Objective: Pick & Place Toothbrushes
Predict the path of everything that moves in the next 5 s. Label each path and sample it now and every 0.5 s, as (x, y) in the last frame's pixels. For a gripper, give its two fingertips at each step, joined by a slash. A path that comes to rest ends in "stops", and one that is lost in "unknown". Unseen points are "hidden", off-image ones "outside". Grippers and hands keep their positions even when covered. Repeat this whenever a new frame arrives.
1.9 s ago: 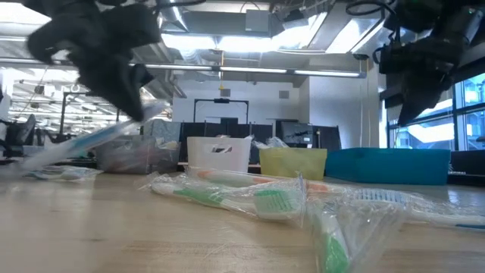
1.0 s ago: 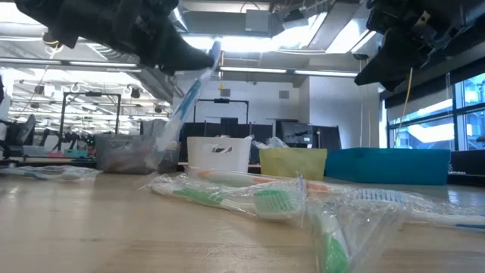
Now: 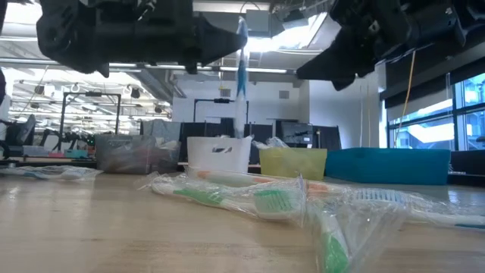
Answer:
wrapped blue toothbrush: (242, 80) (247, 77) (249, 73) (249, 71) (250, 71) (251, 73) (255, 86) (271, 88) (287, 89) (297, 90) (296, 92)
robot's left gripper: (247, 42)/(247, 42) (248, 39)/(249, 38) (247, 30)/(247, 29) (247, 30)/(247, 29) (248, 30)/(248, 29) (247, 32)/(248, 29) (247, 46)/(252, 36) (247, 55)/(253, 46) (247, 91)/(252, 86) (247, 92)/(251, 85) (247, 97)/(251, 89)
robot's right gripper: (298, 75)/(298, 76) (279, 78)/(279, 84) (247, 74)/(251, 87) (241, 86)/(243, 91) (242, 90)/(243, 92) (243, 93)/(244, 94) (252, 111)/(252, 112) (284, 107)/(285, 108) (288, 93)/(289, 93) (295, 105)/(297, 106) (294, 99)/(296, 99)

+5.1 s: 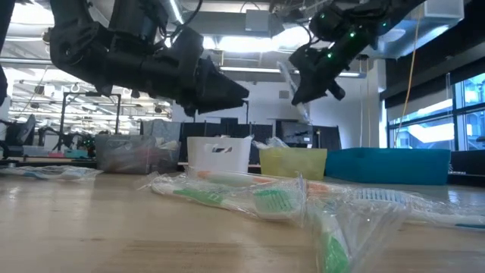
wrapped blue toothbrush: (296, 93) (292, 122) (291, 137) (293, 140) (293, 144) (291, 149) stops
robot's left gripper: (245, 103)/(249, 95) (226, 107)/(231, 99) (209, 123)/(214, 115) (207, 125)/(211, 118) (207, 126)/(211, 118) (206, 126)/(210, 120) (204, 130)/(207, 124) (202, 132)/(205, 127) (194, 139)/(195, 136) (162, 144)/(158, 146) (125, 139)/(114, 143)
robot's right gripper: (294, 103)/(295, 104) (293, 134)/(295, 134) (293, 147)/(295, 148) (294, 149)/(296, 150) (292, 156)/(293, 156) (290, 157)/(294, 159) (287, 155)/(296, 159) (287, 135)/(297, 141) (301, 126)/(305, 128) (305, 117)/(307, 119) (309, 108)/(309, 109)

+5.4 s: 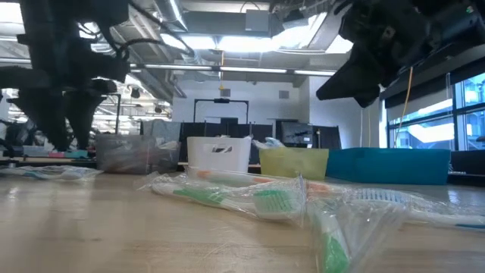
wrapped blue toothbrush: (45, 173) (45, 173) (45, 173) (45, 173) (45, 173) (46, 173) (49, 171) (58, 167) (116, 150) (178, 130) (212, 104)
robot's left gripper: (83, 145)/(64, 150) (71, 146)/(51, 151) (81, 152)/(62, 153) (70, 165)/(50, 166) (68, 174)/(48, 178) (65, 181)/(52, 182) (60, 182)/(58, 182) (80, 173)/(79, 173) (146, 145)/(145, 145) (201, 114)/(201, 114) (235, 77)/(235, 77)
robot's right gripper: (318, 96)/(318, 97) (322, 92)/(322, 93) (326, 90)/(325, 91) (326, 89)/(326, 91) (325, 87)/(325, 88) (325, 85)/(324, 87) (325, 86)/(324, 87) (327, 89)/(326, 91) (335, 94)/(334, 95) (333, 91)/(333, 93) (328, 88)/(328, 90)

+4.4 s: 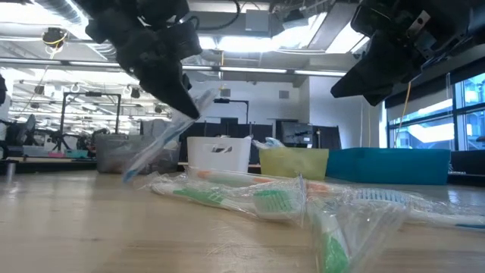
wrapped blue toothbrush: (170, 135) (207, 109) (234, 87) (257, 76) (272, 68) (279, 56) (280, 62) (284, 78) (290, 92) (295, 103) (294, 96)
robot's left gripper: (197, 118)/(196, 118) (230, 84)/(230, 83) (246, 58)/(246, 58) (265, 47)/(265, 46) (277, 37)/(278, 37) (280, 24)/(280, 24) (280, 30)/(280, 29) (278, 47)/(282, 41) (263, 69)/(271, 62) (233, 94)/(239, 88) (226, 103)/(229, 98)
robot's right gripper: (334, 92)/(333, 93) (330, 88)/(329, 89) (305, 64)/(304, 73) (284, 57)/(286, 69) (275, 71)/(279, 79) (272, 65)/(274, 73) (273, 70)/(274, 72) (277, 85)/(278, 87) (288, 96)/(289, 98) (293, 111)/(295, 112) (290, 98)/(292, 99)

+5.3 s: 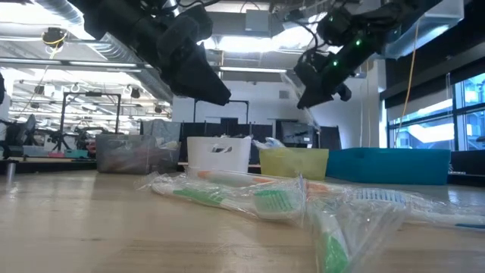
wrapped blue toothbrush: (301, 102) (291, 123) (292, 139) (291, 144) (287, 147) stops
wrapped orange toothbrush: (270, 181) (270, 181) (270, 181) (270, 181) (270, 181) (270, 181) (270, 181) (269, 182) (268, 177) (266, 167) (264, 155)
wrapped green toothbrush: (226, 198) (226, 198) (226, 198) (226, 198) (226, 198) (226, 198) (226, 198) (220, 198) (213, 198) (205, 197) (204, 196)
robot's left gripper: (226, 103)/(229, 97) (226, 103)/(229, 97) (226, 103)/(229, 98) (218, 99)/(212, 86) (201, 94)/(184, 79) (213, 132)/(195, 124) (244, 142)/(228, 136) (239, 184)/(224, 184) (231, 195)/(219, 197) (220, 165)/(214, 164) (209, 156)/(207, 156)
robot's right gripper: (299, 107)/(301, 108) (289, 124)/(291, 125) (291, 143)/(293, 144) (293, 154)/(296, 154) (289, 153)/(296, 155) (286, 145)/(298, 148) (296, 126)/(306, 129) (304, 123)/(311, 125) (308, 126)/(314, 128) (314, 129)/(318, 130) (318, 131)/(322, 132)

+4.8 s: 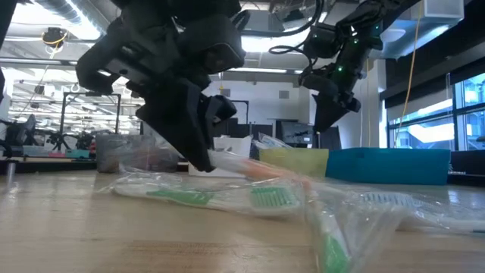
wrapped orange toothbrush: (260, 170) (269, 133) (240, 114) (210, 95) (182, 89) (160, 114) (144, 134) (139, 143) (139, 146) (139, 149) (139, 152)
robot's left gripper: (208, 167)/(205, 167) (206, 130)/(204, 130) (195, 123)/(194, 123) (181, 106)/(182, 106) (160, 97)/(161, 97) (143, 119)/(145, 120) (131, 135)/(132, 136) (124, 142)/(126, 142) (121, 142)/(126, 143) (119, 142)/(132, 144) (135, 128)/(148, 128)
robot's right gripper: (316, 130)/(320, 131) (328, 133)/(332, 133) (331, 132)/(333, 132) (339, 131)/(340, 131) (346, 129)/(346, 129) (344, 127)/(344, 127) (341, 124)/(340, 125) (345, 123)/(345, 124) (364, 111)/(363, 113) (383, 72)/(380, 77) (427, 59)/(423, 62)

